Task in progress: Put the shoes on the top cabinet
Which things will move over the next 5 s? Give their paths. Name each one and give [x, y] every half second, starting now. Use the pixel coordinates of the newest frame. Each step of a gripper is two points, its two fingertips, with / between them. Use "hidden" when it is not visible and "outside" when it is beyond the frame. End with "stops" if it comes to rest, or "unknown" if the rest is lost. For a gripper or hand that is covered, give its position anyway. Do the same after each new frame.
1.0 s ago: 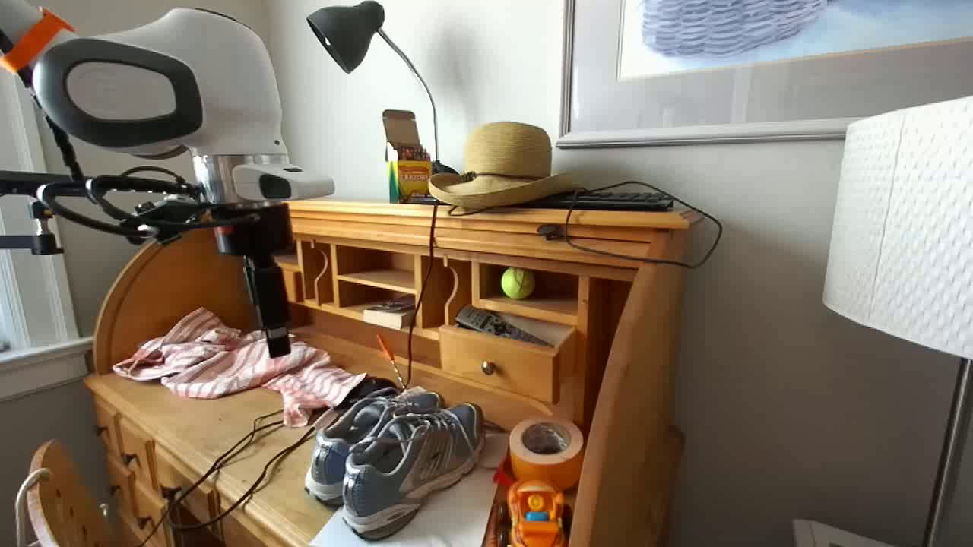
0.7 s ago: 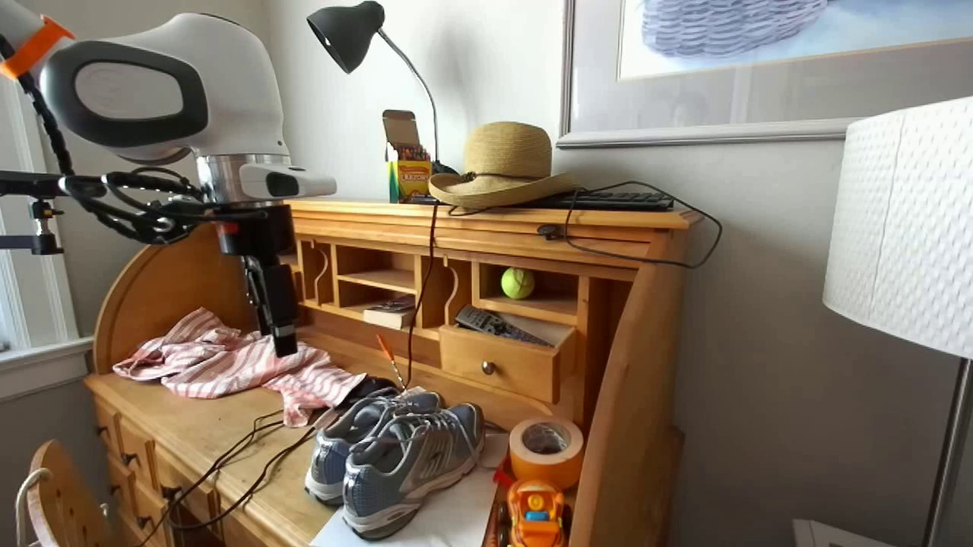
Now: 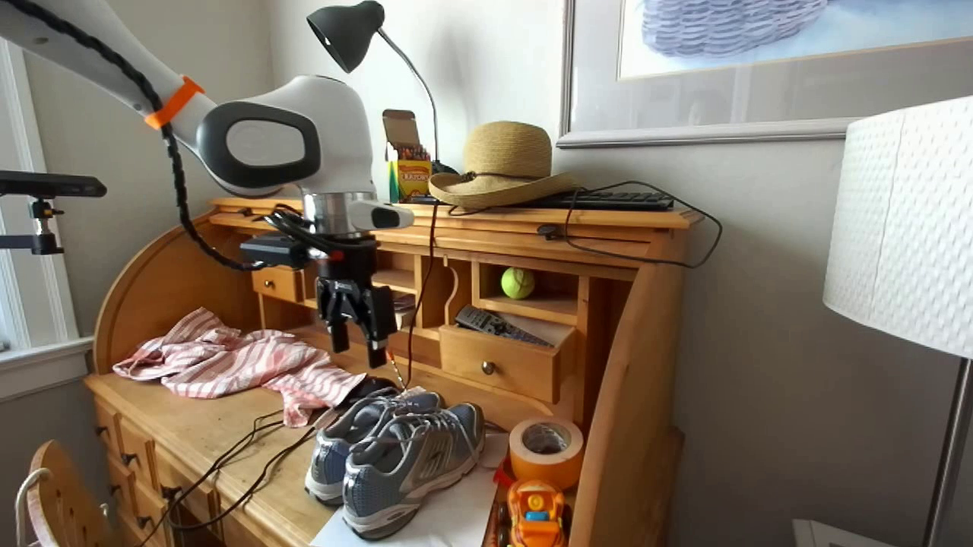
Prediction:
blue-grey sneaker: [412, 469] [412, 469] [412, 469] [412, 469] [412, 469] [409, 461] [401, 442] [313, 384] [222, 281] [226, 255] [231, 228]
blue-grey sneaker: [368, 444] [368, 444] [368, 444] [368, 444] [369, 444] [366, 439] [354, 425] [257, 369] [151, 273] [155, 248] [160, 222]
gripper: [376, 366]/[342, 352] [394, 413]/[360, 393] [382, 443]/[346, 422] [380, 459]/[342, 438] [380, 463]/[353, 452] [375, 460]/[367, 456] [365, 424]/[359, 421] [275, 363]/[268, 360] [187, 262]/[178, 261] [204, 209]/[194, 209] [198, 193]/[188, 192]

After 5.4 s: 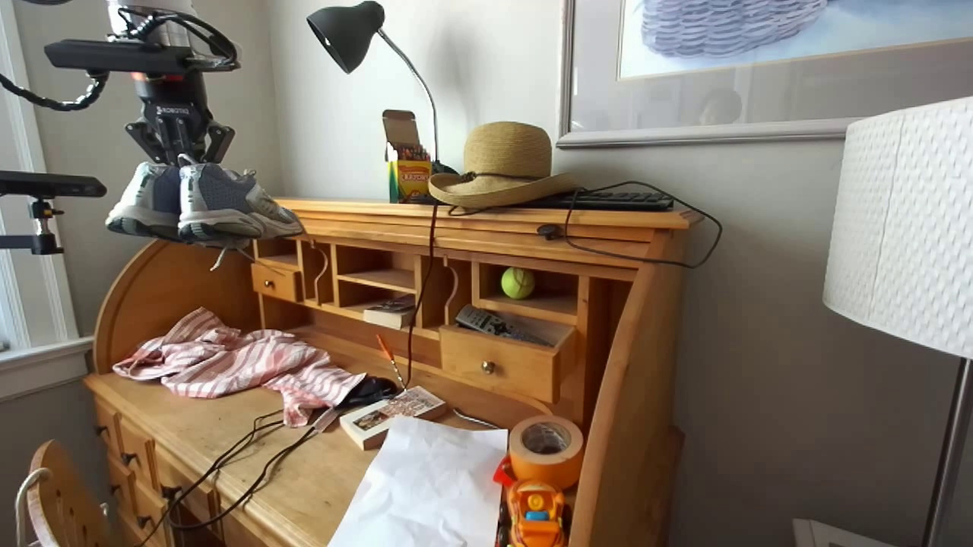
blue-grey sneaker: [234, 207] [235, 165] [267, 137] [276, 144] [278, 152] [280, 159] [295, 161] [309, 169] [316, 178] stops
blue-grey sneaker: [164, 202] [174, 165] [218, 138] [231, 144] [238, 152] [246, 159] [268, 161] [283, 168] [292, 176] stops
gripper: [201, 195]/[191, 194] [203, 154]/[194, 155] [240, 127]/[233, 127] [252, 137]/[246, 137] [254, 148]/[248, 148] [254, 153]/[249, 153] [270, 154]/[266, 154] [284, 161]/[281, 161] [291, 170]/[288, 170] [284, 150]/[270, 148] [242, 111]/[213, 112]

